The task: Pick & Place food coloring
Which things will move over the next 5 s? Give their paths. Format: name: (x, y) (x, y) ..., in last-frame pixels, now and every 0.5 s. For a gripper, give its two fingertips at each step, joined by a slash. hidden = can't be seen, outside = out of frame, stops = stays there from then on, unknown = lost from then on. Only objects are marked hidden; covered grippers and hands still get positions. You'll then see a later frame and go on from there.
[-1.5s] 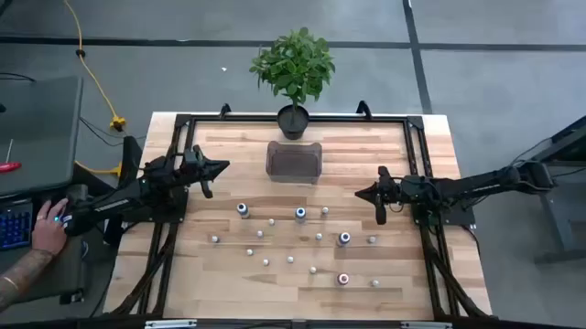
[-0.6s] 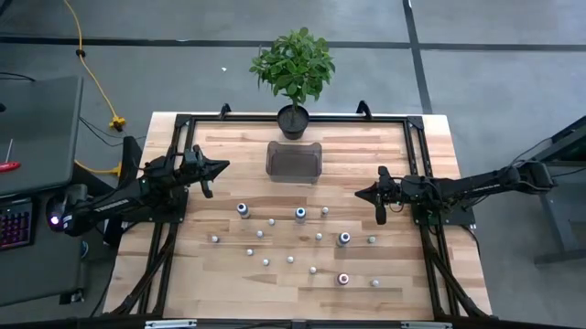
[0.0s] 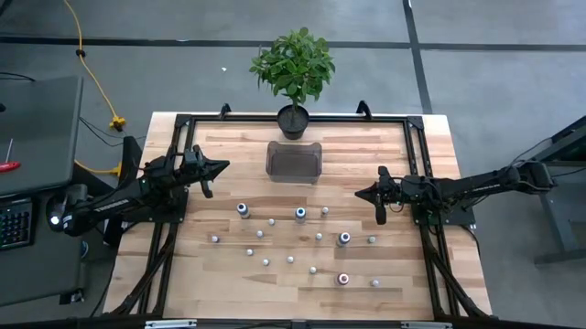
robot's right gripper: (355, 194)/(355, 194) (355, 194)/(355, 194) (355, 194)/(355, 194) (355, 194)/(355, 193) (355, 199)/(355, 199) (371, 193)/(371, 193) (384, 185)/(384, 185) (380, 215)/(380, 215) (378, 234)/(378, 234) (387, 249)/(387, 249) (376, 247)/(379, 245)

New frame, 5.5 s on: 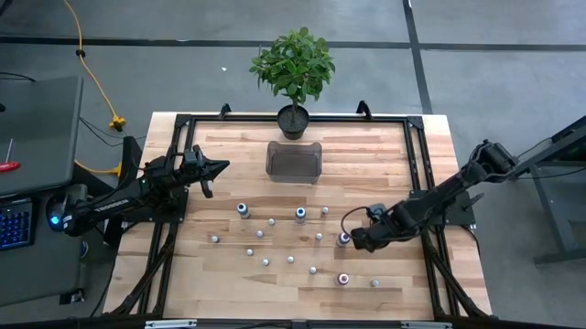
small white-capped food coloring bottle: hidden hidden hidden hidden hidden hidden hidden hidden hidden (338, 196) (325, 176)
robot's right gripper: (366, 241)/(377, 238) (366, 239)/(377, 237) (366, 238)/(377, 236) (367, 239)/(378, 238) (367, 240)/(378, 238) (365, 241)/(376, 240) (368, 240)/(373, 239) (368, 239)/(371, 239) (368, 231)/(371, 231) (351, 203)/(353, 203) (330, 174)/(331, 173)

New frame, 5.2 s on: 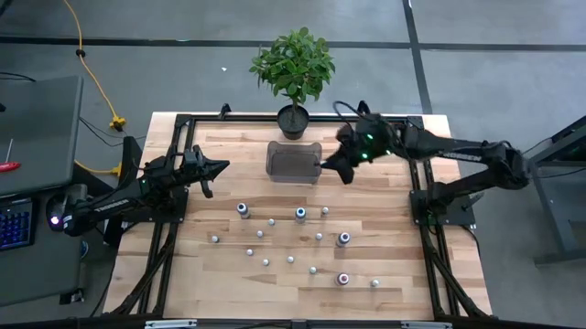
gray plastic bin: (294, 162) (294, 162) (294, 162) (294, 162) (294, 162) (295, 162) (297, 162) (301, 162) (307, 163) stops
robot's right gripper: (320, 164)/(321, 162) (314, 155)/(315, 152) (311, 163)/(312, 161) (314, 168)/(316, 166) (313, 167)/(314, 164) (310, 169)/(311, 166) (316, 176)/(317, 173) (317, 177)/(318, 174) (320, 173)/(322, 167) (319, 166)/(322, 159) (326, 172)/(328, 165)

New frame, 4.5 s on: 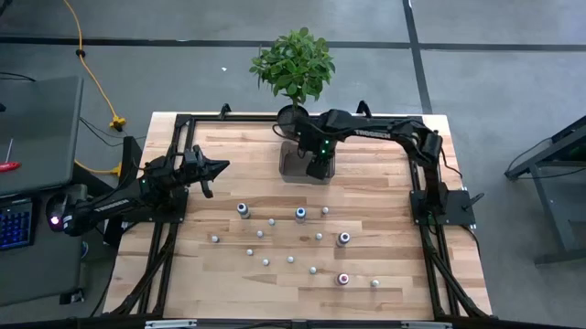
robot's right gripper: (319, 166)/(322, 159) (326, 172)/(328, 165) (351, 190)/(354, 183) (334, 209)/(336, 202) (327, 213)/(326, 205) (329, 213)/(329, 205) (327, 213)/(327, 202) (325, 214)/(326, 203) (323, 216)/(323, 205) stops

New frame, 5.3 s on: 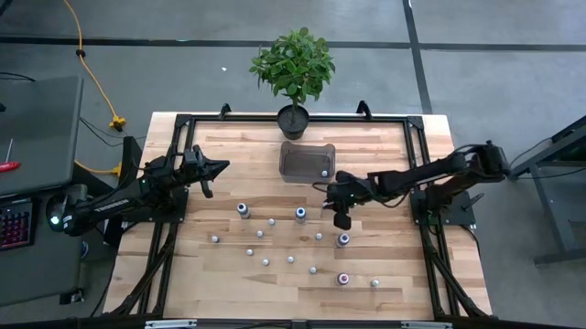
small white-capped food coloring bottle: (323, 209) hidden hidden hidden hidden hidden hidden hidden (311, 174) stops
robot's right gripper: (323, 206)/(324, 203) (322, 173)/(323, 169) (317, 154)/(319, 151) (317, 159)/(319, 157) (320, 164)/(323, 162) (319, 165)/(322, 163) (320, 167)/(322, 165) (320, 165)/(324, 163) (321, 164)/(326, 161) (320, 158)/(323, 153) (356, 186)/(357, 181)

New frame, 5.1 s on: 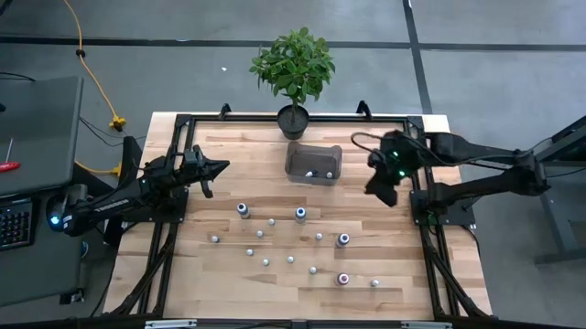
robot's right gripper: (364, 193)/(364, 189) (392, 228)/(393, 223) (394, 250)/(395, 245) (382, 273)/(385, 269) (379, 285)/(381, 280) (381, 288)/(382, 282) (378, 289)/(380, 282) (374, 289)/(378, 273) (376, 290)/(379, 276) (372, 292)/(375, 279) (373, 289)/(375, 282)

